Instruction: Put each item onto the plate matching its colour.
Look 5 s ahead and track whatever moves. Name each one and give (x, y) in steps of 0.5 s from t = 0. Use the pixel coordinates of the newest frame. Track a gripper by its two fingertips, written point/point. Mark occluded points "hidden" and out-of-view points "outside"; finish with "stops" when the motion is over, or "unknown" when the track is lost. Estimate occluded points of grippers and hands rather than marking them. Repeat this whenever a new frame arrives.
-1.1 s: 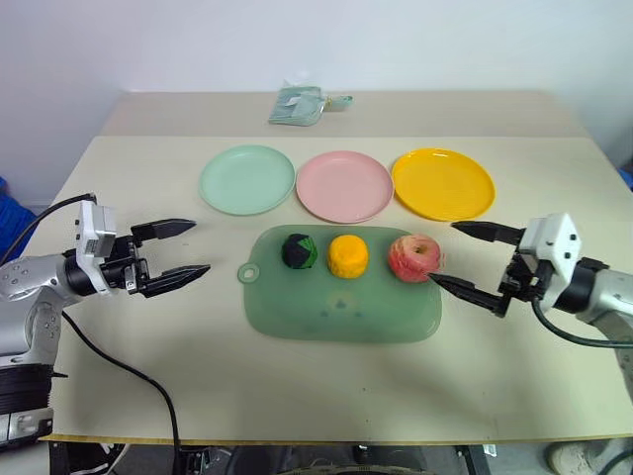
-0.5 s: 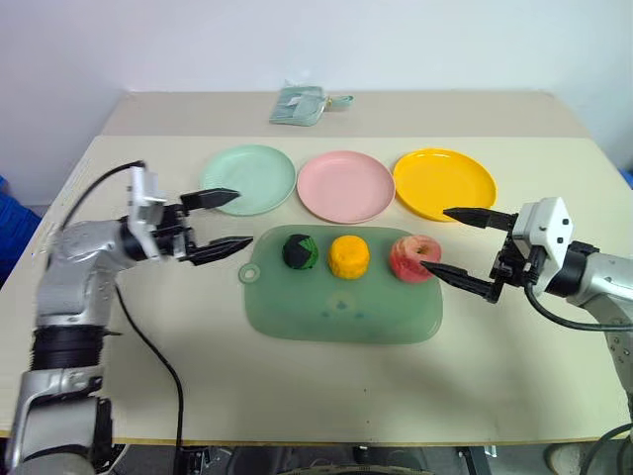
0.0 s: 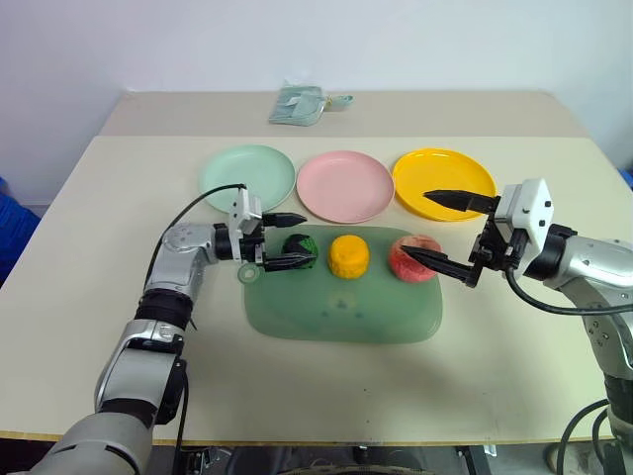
dark mangosteen with green leaves: (300, 251) (300, 251) (294, 245) (283, 224) (268, 194) (246, 168) (254, 178) (244, 181) stops
round yellow cake: (348, 256) (348, 256) (348, 256) (348, 256) (348, 256) (348, 256) (348, 256) (345, 255) (345, 255) (362, 234) (435, 153)
left gripper: (308, 219)/(316, 257) (312, 230)/(318, 264) (308, 227)/(313, 257) (294, 207)/(304, 233) (271, 177)/(287, 196) (243, 148)/(266, 159) (252, 150)/(279, 176) (254, 213)/(257, 257) (256, 232)/(262, 277) (260, 221)/(269, 267) (273, 195)/(290, 239)
right gripper: (422, 194)/(400, 246) (422, 188)/(397, 240) (420, 184)/(395, 237) (418, 180)/(392, 234) (407, 167)/(378, 216) (384, 149)/(349, 192) (368, 174)/(341, 218) (338, 216)/(321, 259) (344, 235)/(331, 272) (363, 218)/(348, 251) (434, 132)/(414, 158)

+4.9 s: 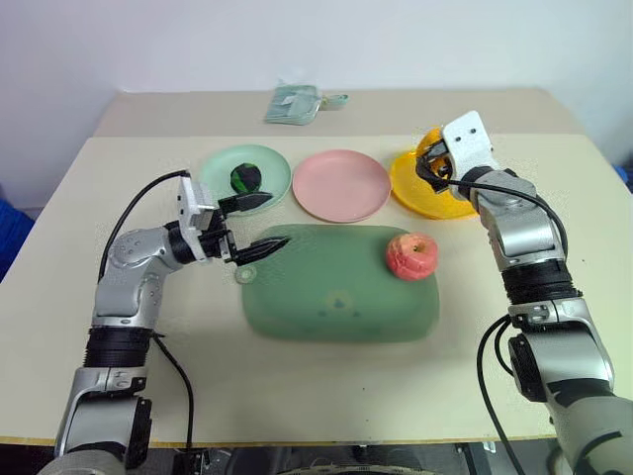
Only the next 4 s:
round yellow cake: (435, 148) (432, 170) (438, 176) (437, 176) (440, 177) (440, 177) (439, 177) (434, 174) (428, 171)
red apple: (411, 256) (407, 255) (412, 257) (412, 256) (414, 257) (415, 257) (407, 246) (359, 196) (339, 172)
left gripper: (273, 195)/(291, 238) (271, 197)/(285, 239) (270, 216)/(277, 264) (275, 224)/(279, 274) (277, 226)/(281, 275) (277, 226)/(281, 275) (272, 220)/(279, 267) (249, 194)/(271, 228) (239, 192)/(268, 224)
right gripper: (432, 138)/(416, 164) (443, 110)/(405, 134) (431, 193)/(407, 226) (414, 227)/(399, 263) (410, 225)/(395, 265) (410, 217)/(393, 256) (402, 223)/(388, 261) (361, 177)/(340, 207) (347, 149)/(318, 177)

